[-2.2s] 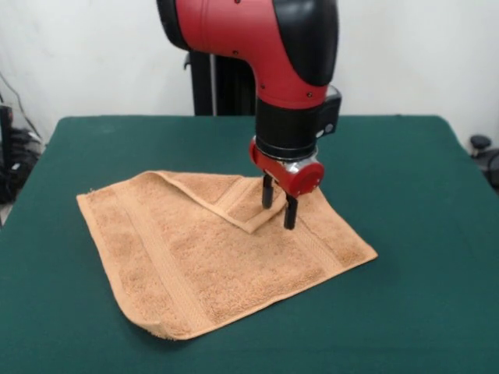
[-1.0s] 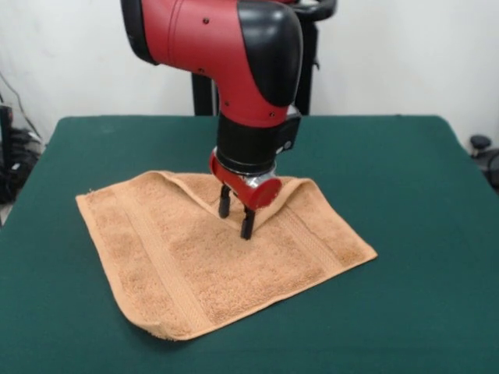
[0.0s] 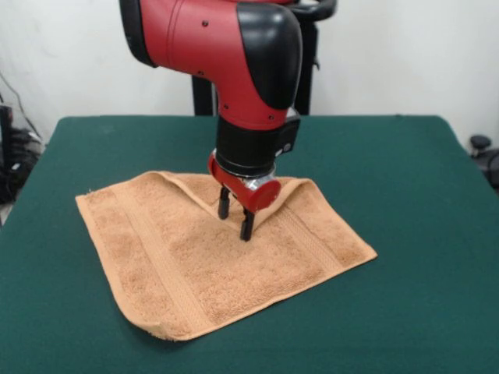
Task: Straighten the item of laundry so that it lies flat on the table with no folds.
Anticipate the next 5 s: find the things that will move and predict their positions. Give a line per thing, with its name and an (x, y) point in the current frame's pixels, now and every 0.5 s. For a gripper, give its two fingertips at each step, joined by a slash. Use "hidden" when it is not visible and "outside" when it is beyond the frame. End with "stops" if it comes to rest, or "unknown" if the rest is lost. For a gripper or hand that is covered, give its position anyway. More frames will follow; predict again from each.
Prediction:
gripper: (241, 239)/(226, 222) (242, 238)/(226, 222) (243, 237)/(227, 221) (245, 237)/(229, 220) (245, 237)/(229, 220) (255, 235)/(238, 218) (286, 230)/(268, 214) (280, 232)/(263, 216) (274, 233)/(258, 216) (272, 228)/(256, 212) (258, 222)/(243, 205)

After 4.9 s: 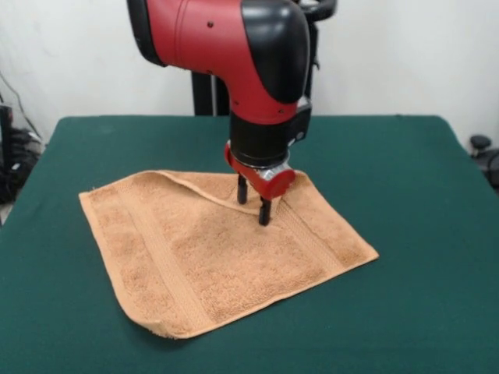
gripper: (261, 223)/(246, 207) (255, 212)/(240, 195) (249, 208)/(235, 192) (249, 208)/(235, 192) (268, 192)/(253, 177) (282, 173)/(267, 158) (281, 173)/(265, 159) (275, 163)/(260, 149) (261, 159)/(246, 145) (258, 159)/(243, 145) (260, 147)/(245, 133)

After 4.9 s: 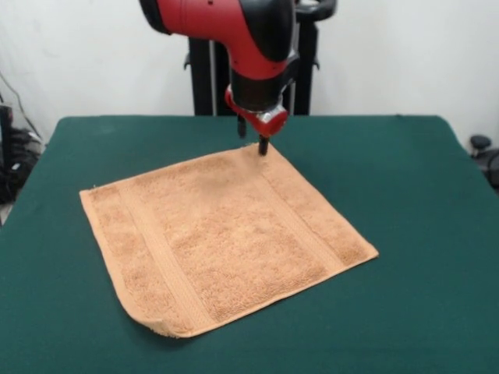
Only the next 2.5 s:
gripper: (260, 150)/(245, 136) (248, 107)/(234, 93) (232, 103)/(219, 89) (221, 108)/(207, 95) (220, 111)/(206, 98) (213, 113)/(198, 101)

